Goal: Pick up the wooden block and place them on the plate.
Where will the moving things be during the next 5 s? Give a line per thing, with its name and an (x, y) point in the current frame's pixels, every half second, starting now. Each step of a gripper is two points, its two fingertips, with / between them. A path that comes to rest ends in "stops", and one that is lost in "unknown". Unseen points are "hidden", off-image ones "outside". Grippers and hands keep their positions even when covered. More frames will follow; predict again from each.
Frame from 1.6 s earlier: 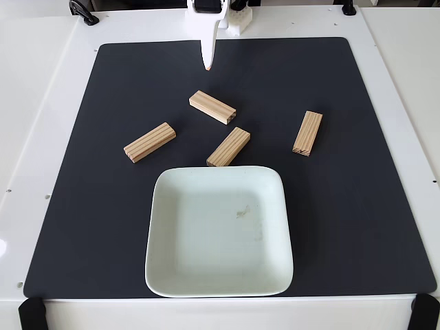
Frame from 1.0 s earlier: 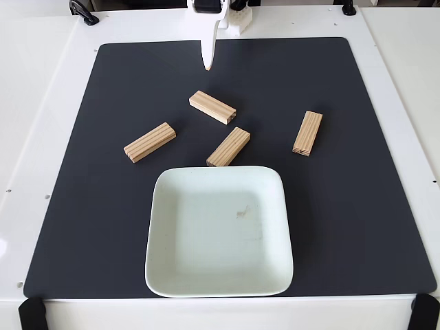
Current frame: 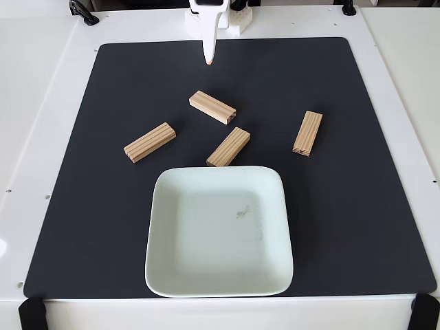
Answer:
gripper: (210, 62)/(210, 62) (202, 15)/(202, 15) outside (132, 8)/(135, 9) (138, 52)/(156, 68) (141, 103)/(182, 135) (148, 116)/(189, 149) (147, 124)/(187, 158) (140, 133)/(179, 166) (144, 140)/(182, 172) (153, 141)/(193, 172)

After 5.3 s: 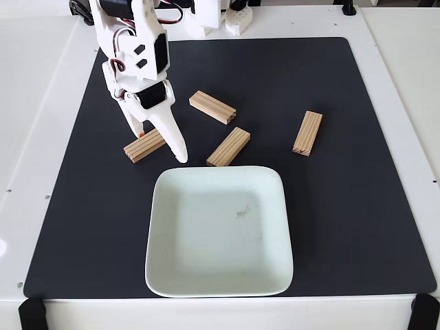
wooden block: (150, 142) (150, 142) (150, 143) (151, 143) (154, 145) (158, 147) (177, 135) (214, 119) (209, 131) (207, 178) (205, 225)
gripper: (157, 138)/(197, 169) (164, 135)/(203, 166) (165, 136)/(210, 163) (168, 137)/(215, 161) (170, 140)/(189, 150) (173, 140)/(181, 145) (175, 132)/(185, 136) (209, 119)/(219, 123) (209, 133)/(212, 136) (208, 185)/(208, 189) (209, 232)/(209, 239)

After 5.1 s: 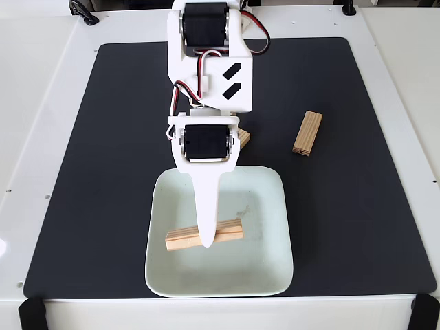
wooden block: (204, 234) (211, 238) (213, 245) (222, 247) (227, 248) stops
gripper: (209, 235)/(209, 241) (215, 243)/(215, 249) (216, 247)/(215, 254) (231, 248)/(232, 254) (231, 249)/(232, 261) (226, 242)/(226, 252) (226, 159)/(226, 159) (218, 86)/(218, 86) (209, 79)/(209, 79) (207, 91)/(207, 91) (217, 83)/(206, 95)

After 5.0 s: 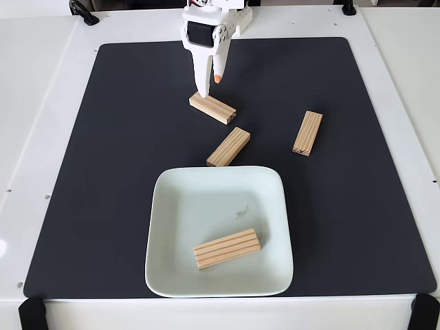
wooden block: (212, 107) (212, 107) (212, 107) (212, 107) (212, 107) (212, 107) (212, 108) (212, 108) (212, 109) (217, 97) (216, 72)
gripper: (217, 83)/(206, 95) (220, 93)/(205, 106) (221, 95)/(206, 108) (220, 99)/(205, 113) (218, 99)/(203, 113) (218, 103)/(203, 117) (218, 103)/(203, 117) (218, 104)/(203, 118) (218, 105)/(206, 116) (218, 104)/(211, 110) (224, 60)/(221, 61)

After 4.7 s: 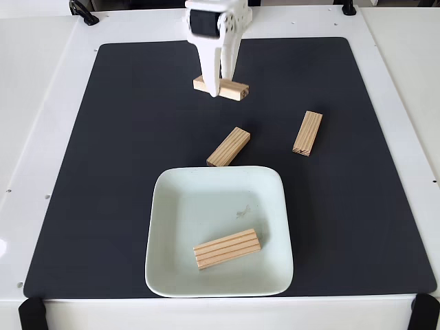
wooden block: (221, 88) (213, 61) (204, 129) (219, 202) (219, 229) (220, 235) (223, 235) (221, 265) (219, 263) stops
gripper: (225, 88)/(219, 92) (213, 60)/(212, 61) (204, 126)/(204, 130) (213, 209)/(213, 214) (217, 234)/(218, 240) (223, 236)/(224, 242) (223, 236)/(224, 242) (223, 237)/(227, 255) (223, 236)/(229, 260) (241, 165)/(241, 165) (246, 100)/(246, 100)

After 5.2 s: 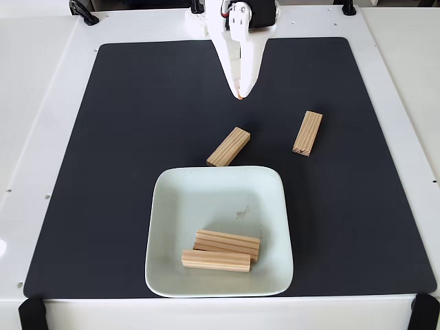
wooden block: (228, 148) (228, 148) (228, 148) (228, 148) (228, 148) (228, 148) (228, 148) (229, 149) (229, 149) (232, 135) (259, 64)
gripper: (239, 98)/(239, 98) (228, 116)/(228, 116) (217, 133)/(217, 133) (212, 123)/(248, 137) (216, 125)/(256, 141) (216, 132)/(254, 148) (225, 138)/(264, 154) (231, 148)/(271, 165) (231, 149)/(253, 159) (226, 147)/(235, 151) (257, 72)/(269, 71)

